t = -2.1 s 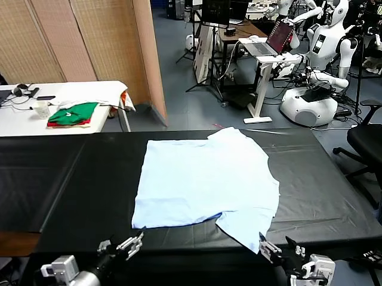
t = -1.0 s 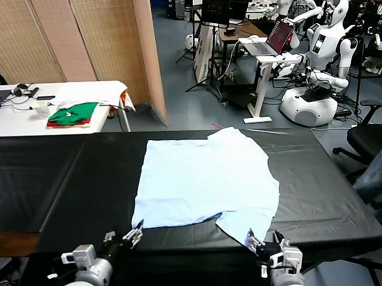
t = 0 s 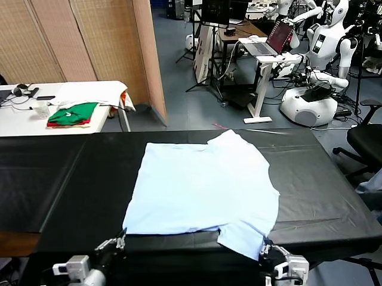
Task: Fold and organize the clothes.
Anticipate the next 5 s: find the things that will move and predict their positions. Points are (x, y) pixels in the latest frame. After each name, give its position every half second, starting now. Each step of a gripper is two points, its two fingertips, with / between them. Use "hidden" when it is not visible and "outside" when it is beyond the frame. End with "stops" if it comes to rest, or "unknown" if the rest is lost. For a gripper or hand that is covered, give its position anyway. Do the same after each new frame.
light blue T-shirt: (207, 190) (202, 193) (201, 181) (202, 176) (202, 176) (202, 176) (202, 176) (203, 177) (193, 184) (186, 194) (186, 196)
robot's left gripper: (125, 231)/(127, 231) (123, 218)/(125, 218) (127, 193)/(129, 192) (132, 186)/(134, 186) (134, 185)/(138, 185) (119, 197)/(143, 196) (122, 204)/(145, 203) (137, 207)/(139, 206) (121, 211)/(123, 211) (113, 229)/(116, 229) (94, 231)/(122, 230)
robot's right gripper: (262, 240)/(259, 240) (254, 211)/(252, 211) (252, 185)/(250, 185) (251, 177)/(249, 177) (255, 181)/(239, 183) (273, 195)/(249, 198) (272, 205)/(255, 206) (264, 206)/(262, 207) (255, 218)/(252, 219) (256, 227)/(245, 230) (264, 213)/(239, 221)

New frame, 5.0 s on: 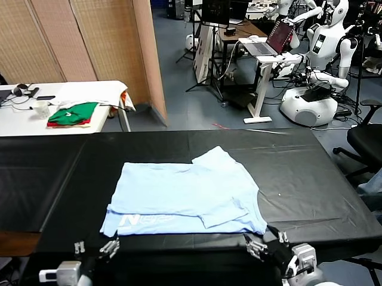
light blue T-shirt: (186, 196) (186, 196) (186, 196) (186, 196) (186, 196) (186, 196) (187, 195) (187, 194) (186, 199) (186, 203) (186, 206)
robot's left gripper: (94, 231)/(122, 230) (112, 194)/(136, 192) (122, 168)/(142, 166) (120, 160)/(140, 159) (120, 164)/(140, 162) (127, 164)/(137, 163) (132, 165)/(134, 164) (125, 160)/(127, 160) (122, 171)/(124, 171) (120, 192)/(122, 192) (120, 202)/(122, 202)
robot's right gripper: (264, 213)/(239, 221) (257, 168)/(233, 172) (245, 150)/(225, 154) (241, 148)/(222, 151) (238, 153)/(220, 156) (233, 154)/(223, 156) (230, 148)/(228, 148) (234, 144)/(233, 145) (245, 161)/(243, 161) (248, 192)/(246, 193) (245, 195)/(241, 197)

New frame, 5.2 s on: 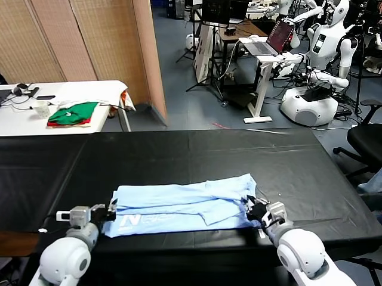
light blue T-shirt: (186, 207) (186, 207) (186, 206) (187, 204) (188, 203) (188, 203) (188, 203) (188, 203) (174, 203) (161, 203) (156, 202)
robot's left gripper: (113, 199)/(122, 199) (107, 187)/(131, 185) (116, 188)/(137, 185) (126, 186)/(129, 186) (122, 180)/(130, 180) (105, 190)/(127, 188) (107, 202)/(129, 199) (122, 204)/(127, 203) (107, 197)/(110, 198) (68, 188)/(72, 189) (130, 192)/(134, 192)
robot's right gripper: (250, 192)/(234, 198) (263, 174)/(240, 177) (257, 175)/(238, 176) (249, 176)/(247, 176) (254, 172)/(236, 173) (266, 171)/(242, 173) (264, 174)/(241, 176) (262, 173)/(239, 176) (264, 173)/(240, 176) (262, 177)/(238, 179) (271, 186)/(246, 187)

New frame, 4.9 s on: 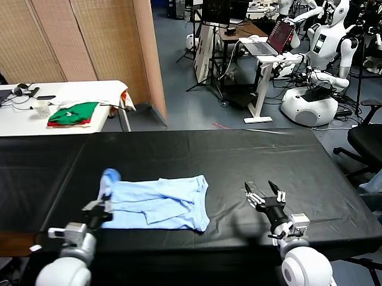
light blue T-shirt: (152, 203) (166, 202) (170, 202) (170, 203) (170, 203) (170, 203) (170, 203) (170, 203) (166, 204) (126, 199) (87, 192)
robot's left gripper: (109, 190)/(113, 191) (173, 188)/(176, 188) (189, 188)/(192, 188) (192, 194)/(206, 194) (160, 180)/(181, 181) (127, 189)/(148, 187) (127, 198)/(147, 194) (135, 198)/(146, 193) (138, 197)/(140, 196) (103, 186)/(106, 186) (53, 162)/(57, 162)
robot's right gripper: (267, 182)/(243, 183) (276, 194)/(251, 194) (274, 196)/(249, 196) (265, 196)/(241, 198) (242, 192)/(219, 198) (239, 194)/(216, 200) stops

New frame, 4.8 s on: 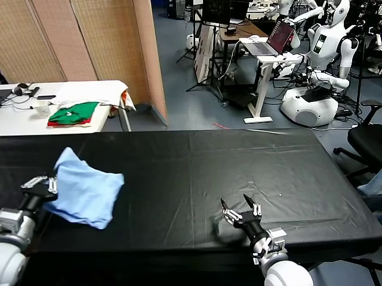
light blue T-shirt: (84, 192) (94, 193) (118, 199) (137, 203) (137, 203) (147, 204) (180, 205) (187, 205) stops
robot's left gripper: (62, 168)/(65, 169) (100, 177)/(103, 178) (167, 191)/(171, 191) (151, 181)/(175, 185) (144, 183)/(168, 186) (136, 181)/(161, 184) (125, 182)/(150, 184) (120, 184)/(145, 184) (113, 203)/(139, 204) (104, 225)/(131, 225) (103, 231)/(129, 230)
robot's right gripper: (241, 195)/(218, 199) (244, 197)/(221, 201) (232, 203)/(210, 205) (205, 206)/(185, 207) (179, 210)/(161, 212) (176, 211)/(174, 211) (214, 203)/(212, 204) (248, 198)/(226, 200) (263, 202)/(238, 207) (288, 225)/(257, 225) (286, 239)/(255, 240)

